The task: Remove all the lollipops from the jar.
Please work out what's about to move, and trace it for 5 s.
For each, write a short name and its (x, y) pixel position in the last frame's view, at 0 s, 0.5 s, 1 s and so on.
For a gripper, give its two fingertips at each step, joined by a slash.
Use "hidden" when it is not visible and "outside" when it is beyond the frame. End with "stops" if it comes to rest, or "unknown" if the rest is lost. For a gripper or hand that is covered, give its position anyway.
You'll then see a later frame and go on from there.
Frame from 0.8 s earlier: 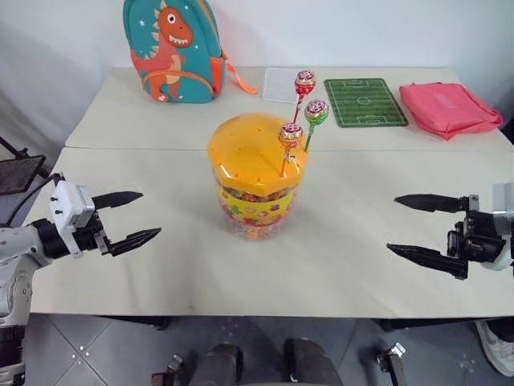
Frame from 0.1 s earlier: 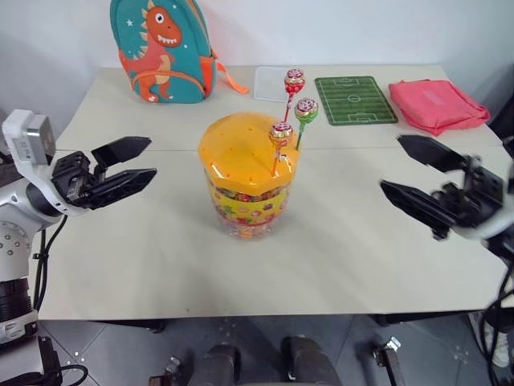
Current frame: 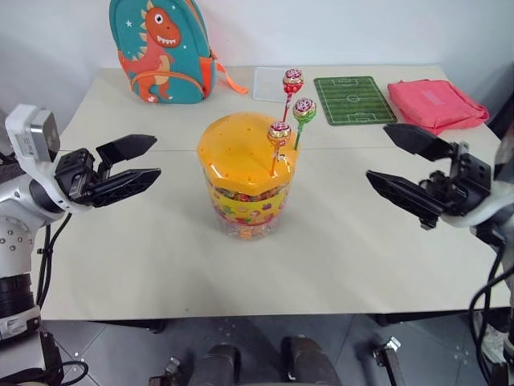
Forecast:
green lollipop: (304, 120) (308, 121) (370, 53) (405, 76) (421, 157) (435, 224) (440, 228) hidden (446, 231) (442, 228) (441, 226)
orange lollipop: (279, 143) (283, 144) (283, 144) (280, 144) (275, 144) (274, 144) (283, 144) (312, 99) (383, 85) (444, 180) (477, 232)
red lollipop: (292, 90) (296, 90) (296, 90) (293, 90) (288, 90) (287, 89) (295, 90) (295, 89) (303, 89) (297, 89) (294, 88)
left gripper: (157, 139)/(161, 170) (181, 146)/(182, 188) (185, 149)/(188, 195) (187, 155)/(191, 203) (187, 163)/(193, 212) (185, 168)/(193, 215) (177, 164)/(190, 206) (184, 164)/(196, 207) (195, 167)/(206, 213) (204, 179)/(211, 228) (204, 183)/(210, 232)
right gripper: (383, 127)/(366, 173) (315, 120)/(295, 153) (356, 63)/(346, 74) (382, 68)/(374, 77) (399, 115)/(385, 136) (385, 148)/(370, 183) (283, 142)/(279, 185) (287, 110)/(283, 131) (368, 96)/(360, 102) (441, 187)/(431, 191) (472, 221)/(455, 231)

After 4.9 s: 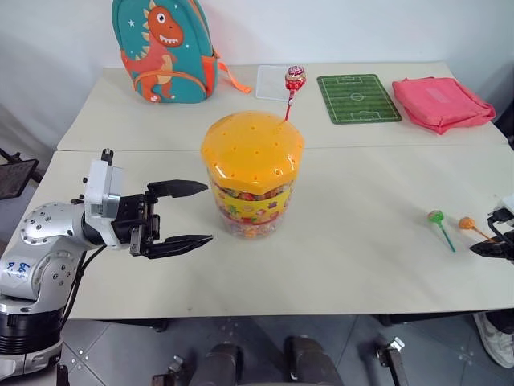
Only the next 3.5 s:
red lollipop: (293, 88) (298, 88) (296, 88) (288, 86) (383, 76) (454, 136) (460, 223) (455, 222)
left gripper: (209, 187)/(213, 237) (186, 168)/(200, 211) (174, 158)/(194, 195) (178, 158)/(197, 196) (199, 180)/(211, 225) (218, 198)/(223, 249) (216, 203)/(222, 251) (175, 206)/(191, 240)
right gripper: (486, 240)/(470, 248) (414, 146)/(398, 164) (332, 90)/(314, 113) (284, 95)/(273, 108) (374, 90)/(369, 95) (453, 143)/(445, 149) (465, 212)/(452, 226) (410, 181)/(394, 216)

